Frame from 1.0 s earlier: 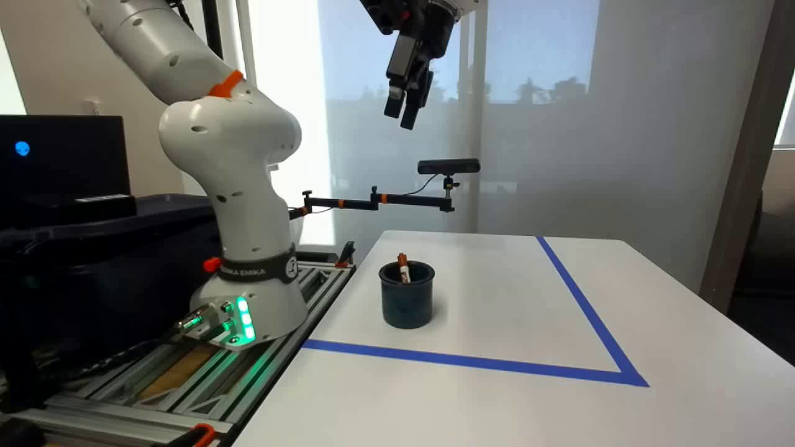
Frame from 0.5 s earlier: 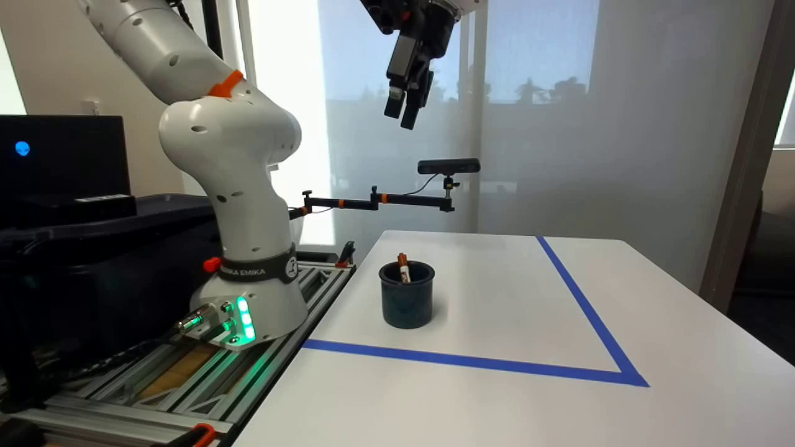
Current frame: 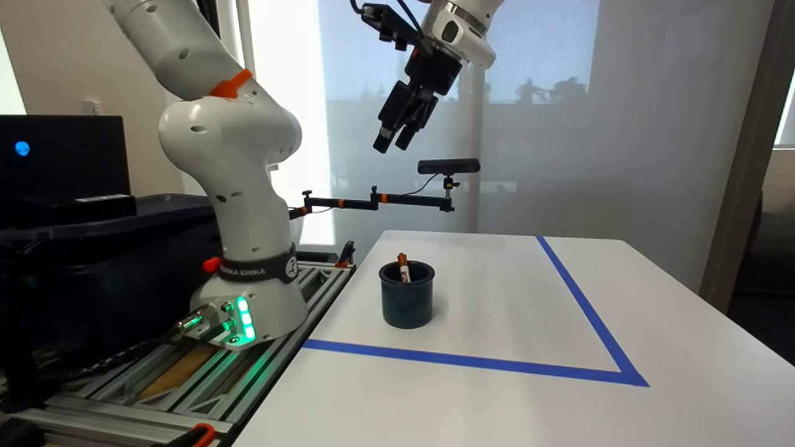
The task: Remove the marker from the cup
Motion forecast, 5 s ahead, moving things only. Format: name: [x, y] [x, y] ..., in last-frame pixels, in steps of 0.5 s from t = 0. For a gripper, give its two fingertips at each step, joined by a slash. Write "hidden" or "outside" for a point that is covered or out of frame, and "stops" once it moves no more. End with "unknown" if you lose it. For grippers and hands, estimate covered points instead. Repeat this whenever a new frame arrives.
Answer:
gripper: [379, 151]/[398, 149] [379, 179]/[407, 166] [384, 206]/[419, 190] [397, 224]/[435, 210] [398, 230]/[436, 217] [390, 241]/[430, 231] [389, 253]/[419, 248] [390, 259]/[417, 255] [395, 263]/[416, 260] stops

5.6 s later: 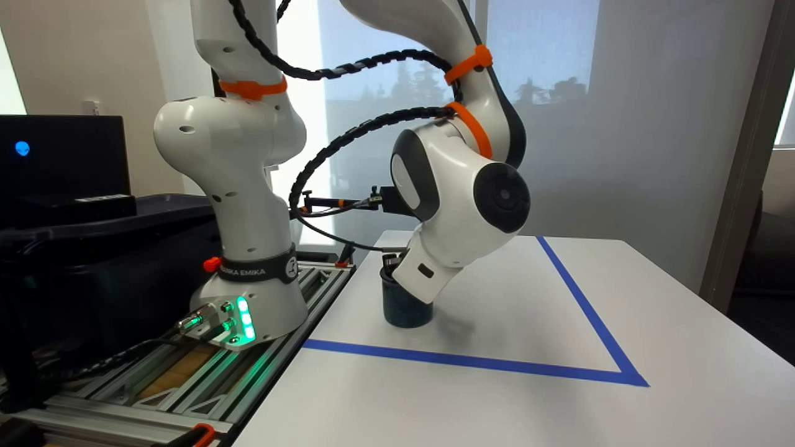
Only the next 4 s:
red-capped marker: [406, 283] [406, 264] [419, 231] [460, 257] [480, 301] [484, 329] [478, 333] [474, 335] [470, 335]
gripper: [399, 272]/[408, 271] [395, 250]/[404, 249] [404, 211]/[414, 209] [447, 244]/[457, 242] [464, 293]/[473, 291] [465, 317]/[473, 314] [445, 321]/[467, 309] [439, 287]/[459, 272] [473, 238]/[477, 227]

